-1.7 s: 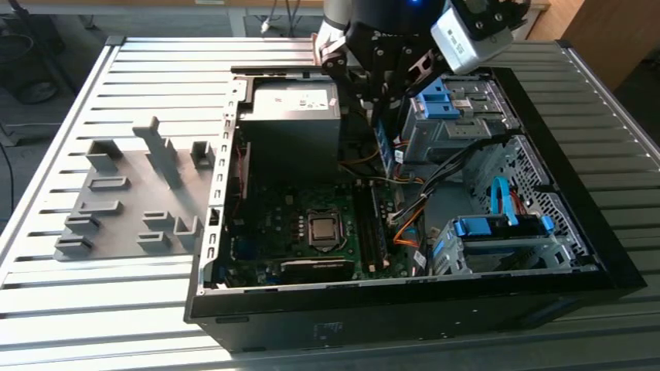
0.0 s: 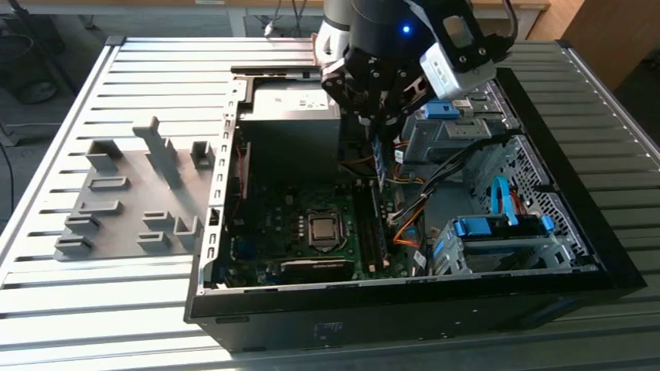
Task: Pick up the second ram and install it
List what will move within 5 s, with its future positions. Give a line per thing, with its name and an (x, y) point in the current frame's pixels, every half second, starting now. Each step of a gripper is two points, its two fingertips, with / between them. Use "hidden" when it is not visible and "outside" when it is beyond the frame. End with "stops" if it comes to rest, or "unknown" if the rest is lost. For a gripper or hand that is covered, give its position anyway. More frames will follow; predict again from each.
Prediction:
RAM stick: (378, 161) (378, 165) (377, 168) (376, 172) (376, 176) (375, 179) (374, 183) (373, 185) (372, 188) (371, 191) (371, 194)
gripper: (375, 139)/(371, 139) (375, 141)/(372, 141) (374, 145)/(371, 145) (373, 150)/(370, 150) (372, 154)/(369, 154) (371, 157)/(368, 157) (371, 159)/(368, 159) (371, 163)/(368, 163) (369, 165)/(366, 165) (367, 168)/(365, 168) (367, 170)/(364, 170)

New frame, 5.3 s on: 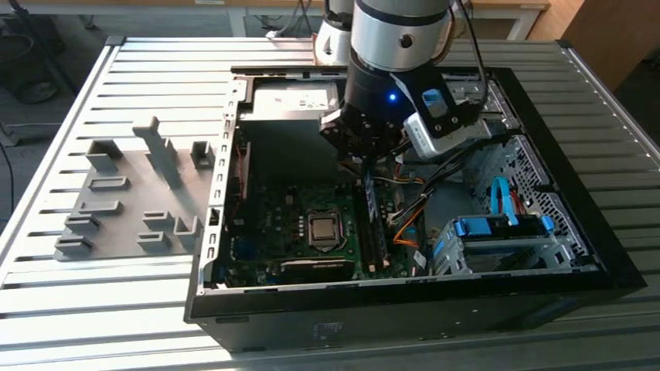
RAM stick: (370, 196) (371, 199) (372, 203) (372, 206) (372, 209) (371, 212) (370, 214) (369, 217) (369, 220) (369, 223) (369, 226)
gripper: (367, 172)/(364, 172) (368, 176)/(365, 176) (369, 179)/(367, 179) (369, 183)/(366, 183) (368, 187)/(365, 187) (367, 190)/(364, 190) (366, 194)/(364, 194) (366, 197)/(363, 197) (365, 200)/(363, 200) (366, 206)/(363, 206) (365, 211)/(363, 211)

